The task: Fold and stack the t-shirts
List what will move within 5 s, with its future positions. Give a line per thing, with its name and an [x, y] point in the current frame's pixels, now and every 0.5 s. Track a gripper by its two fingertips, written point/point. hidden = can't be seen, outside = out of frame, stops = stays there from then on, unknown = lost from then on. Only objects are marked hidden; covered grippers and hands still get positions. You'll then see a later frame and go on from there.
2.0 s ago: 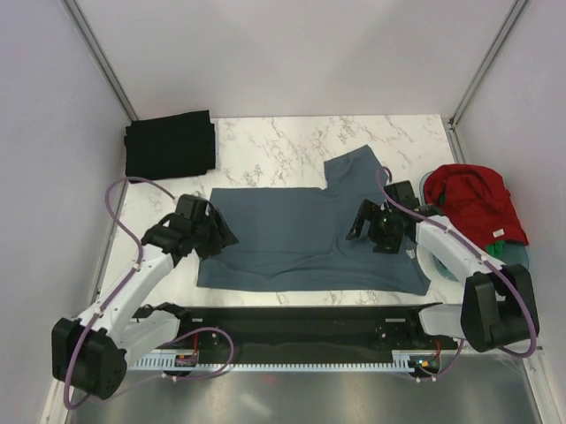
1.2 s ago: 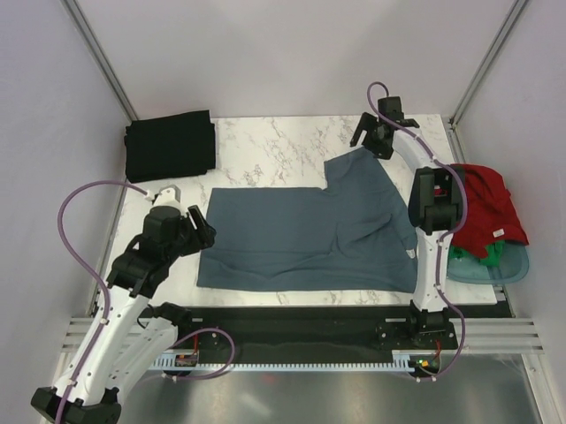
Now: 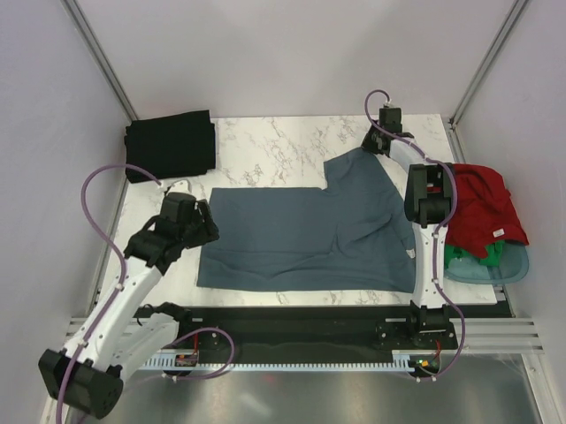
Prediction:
blue-grey t-shirt: [317, 235] [317, 234] [317, 235] [317, 236] [317, 236] [316, 237] [313, 245] [311, 249] [310, 252] stops
robot's left gripper: [196, 235]/[216, 229] [208, 193]/[228, 187] [204, 194]/[220, 188] [209, 189]/[220, 184] [215, 188]/[215, 188] [212, 186]/[212, 186] [207, 201]/[207, 201] [204, 202]/[204, 202] [197, 207]/[197, 207] [189, 232]/[194, 229] [178, 226]/[197, 212]
robot's right gripper: [363, 147]/[363, 147] [370, 141]/[370, 141] [367, 148]/[367, 148] [366, 157]/[366, 157] [366, 160]/[366, 160] [375, 162]/[375, 162] [392, 195]/[392, 195] [405, 217]/[405, 217] [413, 238]/[413, 238] [419, 249]/[419, 249] [394, 235]/[420, 253]

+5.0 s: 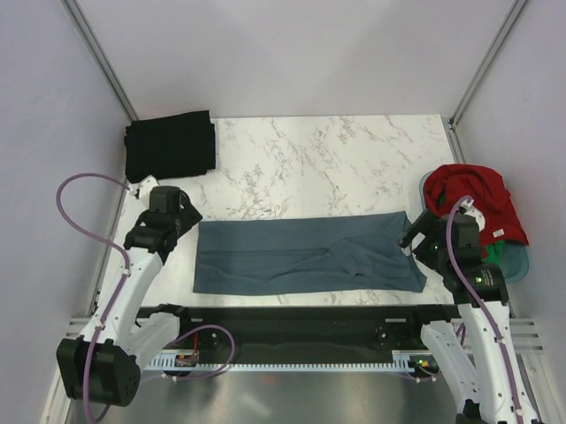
blue-grey t-shirt: [309, 254] [309, 254] [291, 243] [299, 228] [300, 222] [300, 222] [300, 222] [300, 222] [300, 222] [303, 226] [301, 195]
robot's left gripper: [176, 228]/[195, 213] [236, 236]/[253, 232] [240, 253]/[256, 249] [276, 272]/[292, 268] [282, 261]/[299, 257] [256, 265]/[273, 261] [245, 285]/[262, 281] [246, 297]/[262, 292] [258, 299]/[264, 297] [268, 298]/[268, 298] [272, 239]/[272, 239]
robot's right gripper: [398, 236]/[425, 254] [349, 247]/[372, 263] [327, 202]/[346, 219] [302, 158]/[321, 169] [290, 143]/[307, 154] [311, 129]/[332, 138] [339, 273]/[355, 278] [327, 295]/[339, 298] [331, 298]/[334, 299] [343, 300]/[343, 300] [338, 239]/[338, 239]

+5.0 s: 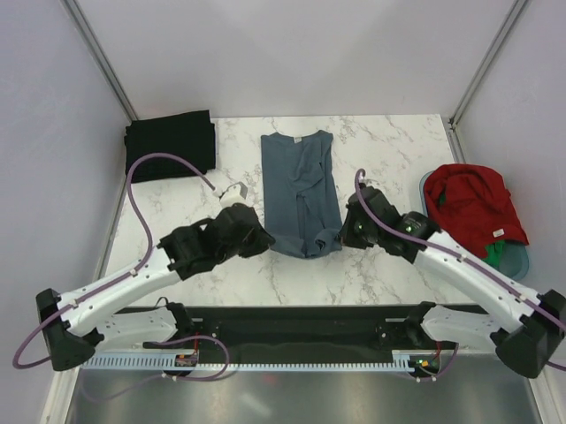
blue-grey t-shirt: [301, 195] [302, 189] [302, 187] [302, 187] [302, 187] [302, 187] [302, 187] [302, 187] [303, 196] [304, 220] [304, 227]
robot's left gripper: [272, 239]/[272, 239] [264, 194]/[264, 194] [265, 183]/[265, 183] [252, 163]/[264, 158] [256, 216]/[270, 211] [258, 235]/[275, 230] [257, 240]/[272, 236] [268, 237]/[270, 236] [268, 239]/[268, 239] [263, 258]/[263, 258] [261, 232]/[261, 232]
robot's right gripper: [338, 239]/[338, 239] [338, 195]/[338, 195] [333, 186]/[333, 186] [331, 147]/[352, 154] [323, 211]/[345, 215] [332, 233]/[351, 237] [339, 233]/[343, 234] [339, 234]/[339, 234] [343, 242]/[343, 242] [359, 254]/[359, 254] [357, 233]/[357, 233]

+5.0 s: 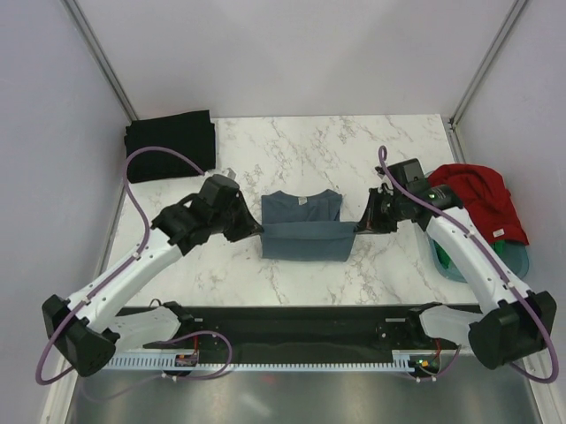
blue-grey t-shirt: [304, 227] [302, 216] [301, 212] [301, 212] [301, 213] [302, 214] [299, 213] [243, 174] [214, 141] [206, 137] [201, 130]
robot's left gripper: [261, 229]/[261, 229] [258, 190]/[258, 190] [251, 183]/[267, 176] [237, 204]/[256, 196] [252, 200]/[268, 194] [265, 196]/[273, 193] [264, 194]/[264, 194] [224, 147]/[224, 147] [205, 111]/[205, 111] [196, 106]/[196, 106] [187, 85]/[187, 85]
robot's right gripper: [357, 231]/[357, 231] [348, 194]/[348, 194] [330, 177]/[348, 184] [304, 202]/[323, 205] [313, 228]/[333, 232] [315, 230]/[335, 232] [320, 219]/[344, 221] [332, 251]/[354, 252] [335, 257]/[356, 257] [335, 262]/[357, 262] [336, 266]/[357, 267]

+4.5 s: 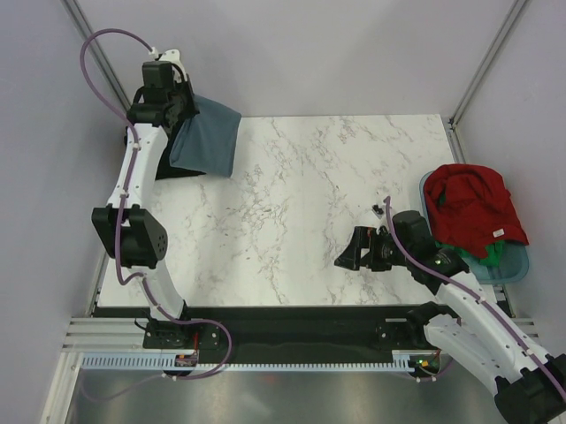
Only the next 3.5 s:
blue-grey t-shirt: [206, 137] [201, 129] [196, 121] [182, 128] [174, 136] [172, 143] stops
robot's left gripper: [196, 106]/[196, 106] [187, 85]/[187, 85] [183, 86]/[183, 86] [165, 101]/[165, 101] [141, 103]/[150, 99] [130, 117]/[150, 100] [164, 158]/[185, 144] [180, 221]/[202, 211]
robot's right gripper: [335, 262]/[357, 262] [335, 266]/[357, 266] [335, 269]/[356, 270] [335, 268]/[356, 269] [331, 272]/[353, 275] [320, 259]/[342, 262] [326, 258]/[347, 259] [336, 265]/[357, 270]

